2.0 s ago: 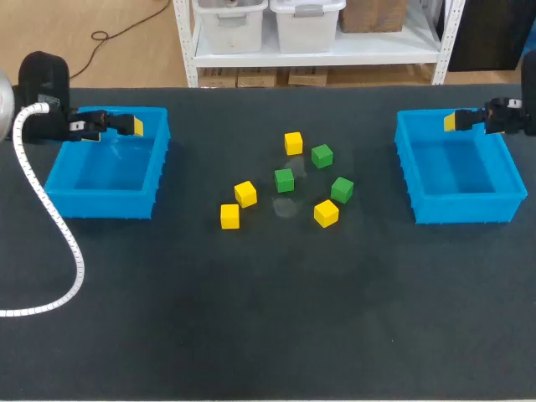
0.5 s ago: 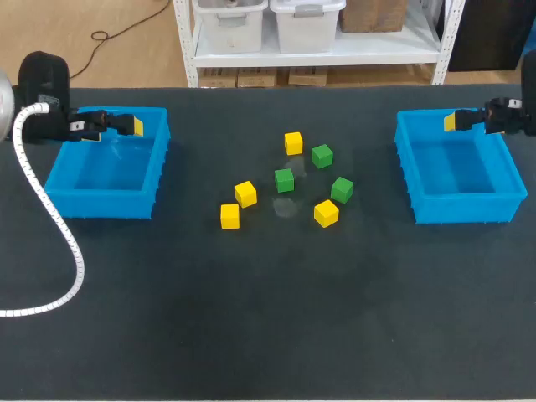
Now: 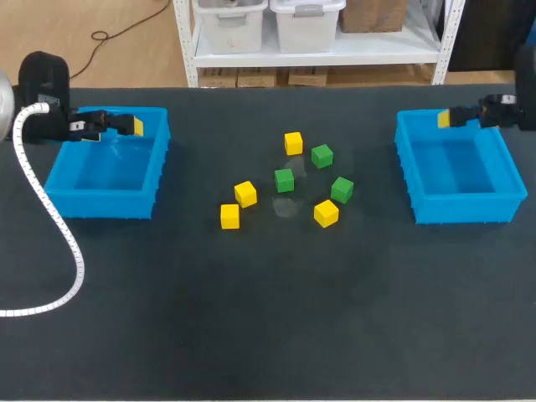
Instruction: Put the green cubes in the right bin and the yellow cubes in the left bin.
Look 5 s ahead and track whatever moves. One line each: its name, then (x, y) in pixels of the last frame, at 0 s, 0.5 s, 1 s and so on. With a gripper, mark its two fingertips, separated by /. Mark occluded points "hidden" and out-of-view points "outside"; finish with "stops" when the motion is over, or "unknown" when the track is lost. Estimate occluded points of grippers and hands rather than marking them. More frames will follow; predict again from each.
green cube: (284, 180) (284, 180) (284, 180) (284, 180) (284, 180) (284, 180) (290, 172) (341, 134) (447, 116) (450, 157) (450, 157)
robot's right gripper: (441, 123)/(479, 123) (362, 122)/(402, 118) (304, 162)/(347, 152) (278, 186)/(322, 172) (270, 194)/(312, 178) (268, 194)/(309, 176) (276, 184)/(291, 177) (329, 125)/(345, 119) (457, 118)/(476, 117) (407, 117)/(455, 109) (367, 144)/(410, 119)

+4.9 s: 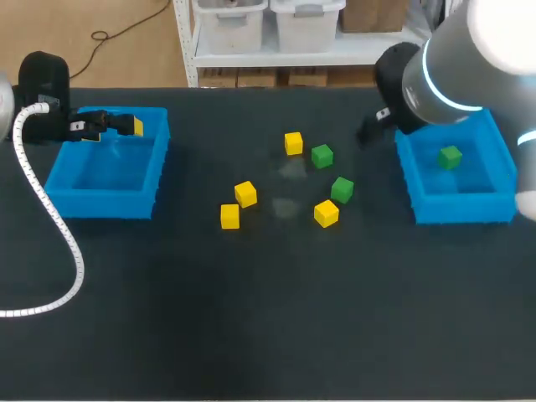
green cube: (342, 190) (342, 190) (342, 190) (342, 190) hidden (345, 190) (348, 177) (386, 126) (428, 109) (443, 143) (427, 160)
robot's right gripper: (367, 140)/(412, 118) (376, 153)/(406, 113) (339, 175)/(371, 141) (338, 196)/(367, 162) (336, 201)/(362, 167) (337, 206)/(362, 175) (349, 196)/(359, 185) (364, 136)/(377, 125) (440, 107)/(457, 102) (438, 132)/(464, 125) (395, 124)/(442, 109)

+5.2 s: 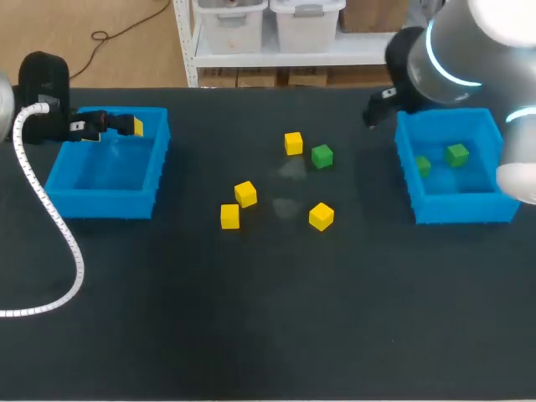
green cube: (322, 156) (322, 156) (322, 156) (322, 156) (322, 156) (322, 156) (324, 154) (328, 150) (390, 117) (451, 84) (442, 119)
robot's right gripper: (374, 122)/(420, 106) (334, 100)/(378, 83) (348, 110)/(392, 94) (323, 126)/(363, 108) (307, 149)/(344, 131) (304, 159)/(339, 140) (308, 162)/(343, 144) (318, 149)/(331, 143) (375, 72)/(391, 69) (440, 83)/(458, 83) (431, 116)/(449, 118)

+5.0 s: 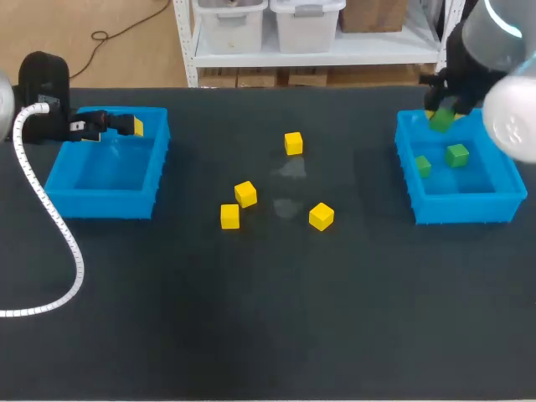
green cube: (442, 119) (445, 141) (441, 160) stops
yellow cube: (229, 216) (229, 216) (229, 216) (229, 216) (229, 216) (229, 216) (229, 216) (217, 200) (185, 161) (152, 122) (120, 168)
robot's left gripper: (99, 136)/(138, 132) (99, 136)/(138, 132) (99, 137)/(139, 133) (137, 147)/(175, 156) (183, 165)/(209, 189) (206, 179)/(218, 214) (217, 189)/(233, 223) (215, 194)/(231, 229) (216, 203)/(224, 214) (148, 121)/(160, 130) (106, 118)/(140, 135)
robot's right gripper: (431, 116)/(449, 118) (435, 125)/(461, 130) (425, 123)/(472, 131) stops

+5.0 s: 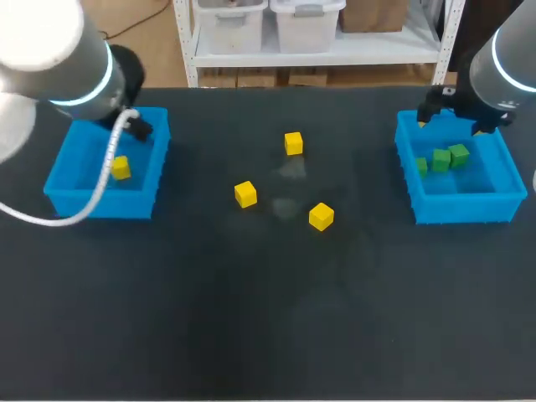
yellow cube: (120, 168) (121, 167) (121, 167) (121, 167) hidden (121, 167) (121, 167) (132, 189) (135, 195) stops
yellow cube: (245, 194) (245, 194) (245, 194) (245, 194) (240, 185) (205, 147) (136, 147) (118, 159) stops
robot's left gripper: (106, 118)/(140, 135) (180, 132)/(216, 159) (223, 174)/(248, 202) (231, 180)/(255, 212) (232, 186)/(246, 199) (187, 128)/(201, 136) (104, 123)/(122, 131) (152, 112)/(198, 132) (224, 143)/(262, 170) (262, 165)/(290, 194) (285, 183)/(313, 211)

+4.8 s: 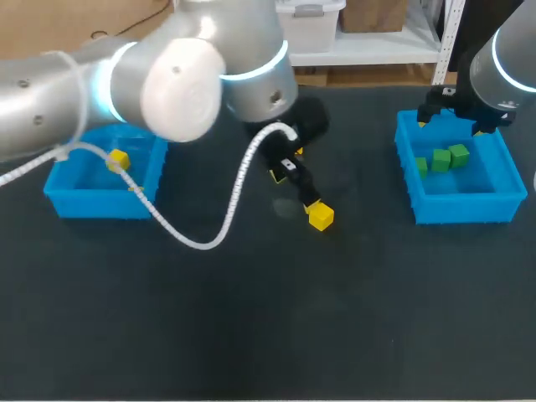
yellow cube: (321, 216) (321, 216) (321, 216) (319, 209) (312, 188) (209, 114) (116, 107) (130, 166) (137, 173) stops
robot's left gripper: (281, 179)/(308, 207) (289, 189)/(318, 217) (298, 196)/(327, 225) (306, 199)/(324, 215) (306, 185)/(318, 193) (201, 111)/(215, 117) (105, 108)/(122, 110) (111, 113)/(145, 118) (187, 119)/(230, 126) (248, 133)/(286, 148) (275, 141)/(301, 167)

